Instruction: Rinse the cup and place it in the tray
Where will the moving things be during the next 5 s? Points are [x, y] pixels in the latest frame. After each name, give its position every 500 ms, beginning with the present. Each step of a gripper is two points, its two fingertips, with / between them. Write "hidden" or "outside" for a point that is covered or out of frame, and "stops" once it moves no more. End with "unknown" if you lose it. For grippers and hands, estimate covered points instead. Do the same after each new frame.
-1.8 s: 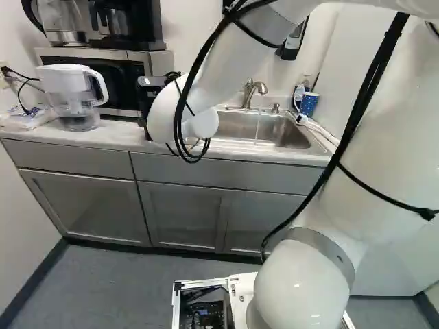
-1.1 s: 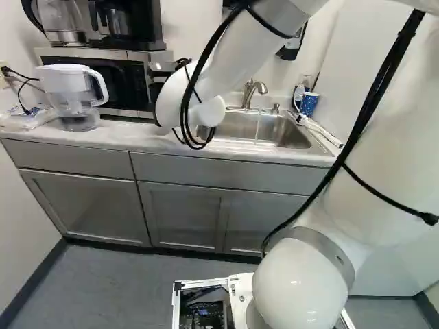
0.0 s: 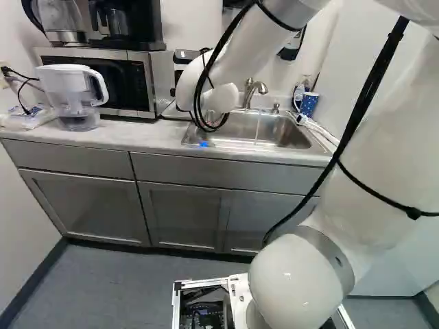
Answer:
black cup: [183, 95] [193, 93] [204, 92] [215, 92] [224, 96] [230, 104] [233, 111] [237, 113] [244, 115] [251, 117] [255, 118]
robot gripper: [173, 92]/[193, 92] [184, 90]/[204, 90] [195, 89]/[215, 90] [206, 90]/[225, 90] [216, 93]/[234, 94] [222, 100]/[240, 101] [224, 108]/[242, 108] [228, 110]/[246, 110] [235, 112]/[253, 112] [242, 113]/[261, 114] [246, 115]/[264, 115]

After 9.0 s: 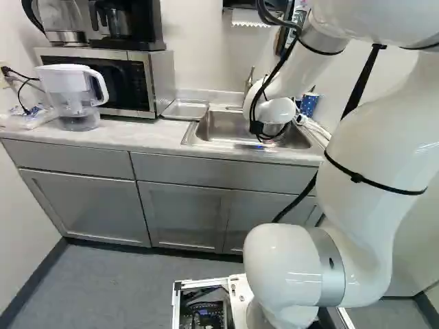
black cup: [258, 119] [258, 119] [258, 119] [258, 119] [258, 119] [256, 118] [255, 118] [248, 116] [240, 109] [235, 102] [233, 98]
robot gripper: [249, 115]/[268, 116] [249, 115]/[268, 116] [249, 115]/[268, 116] [249, 115]/[268, 116] [249, 115]/[268, 116] [247, 115]/[266, 116] [246, 115]/[264, 115] [239, 112]/[258, 113] [231, 105]/[250, 106] [226, 99]/[245, 99] [223, 94]/[242, 95]

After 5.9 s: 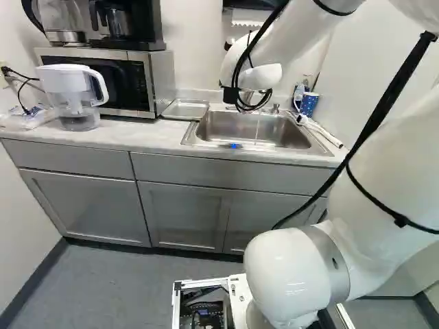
black cup: [232, 88] [232, 88] [232, 87] [232, 86] [232, 85] [232, 82] [232, 79] [232, 77] stops
robot gripper: [222, 84]/[241, 85] [223, 82]/[242, 87] [225, 80]/[242, 89] [228, 77]/[241, 91] [231, 75]/[239, 92] [234, 73]/[236, 91] [236, 71]/[233, 89] [238, 70]/[231, 87] stops

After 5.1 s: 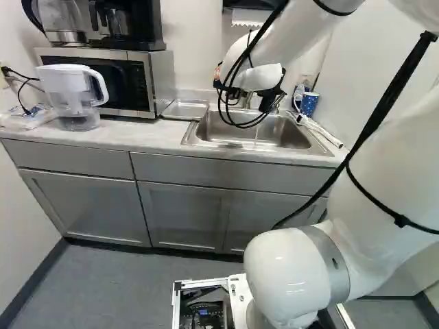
black cup: [233, 75] [232, 77] [232, 80] [232, 83] [232, 85] [232, 86] [232, 88] [232, 88] [231, 87] [223, 86] [213, 84]
robot gripper: [240, 69]/[230, 85] [238, 70]/[231, 88] [236, 71]/[233, 90] [233, 73]/[237, 92] [230, 76]/[239, 91] [227, 78]/[241, 90] [224, 81]/[242, 88] [222, 83]/[241, 86] [221, 83]/[240, 85] [214, 83]/[233, 83] [203, 81]/[222, 81]

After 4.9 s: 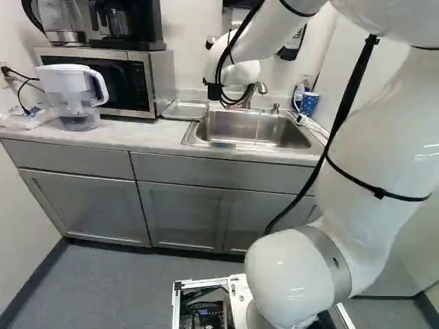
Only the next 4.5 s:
black cup: [215, 84] [204, 82] [194, 84] [185, 85] [183, 91] [183, 99] stops
robot gripper: [205, 81]/[224, 82] [195, 80]/[214, 80] [185, 81]/[204, 81] [175, 83]/[194, 82] [174, 90]/[193, 88] [174, 97]/[193, 96] [171, 96]/[195, 95] [168, 93]/[197, 92] [168, 86]/[197, 85] [167, 78]/[197, 78]

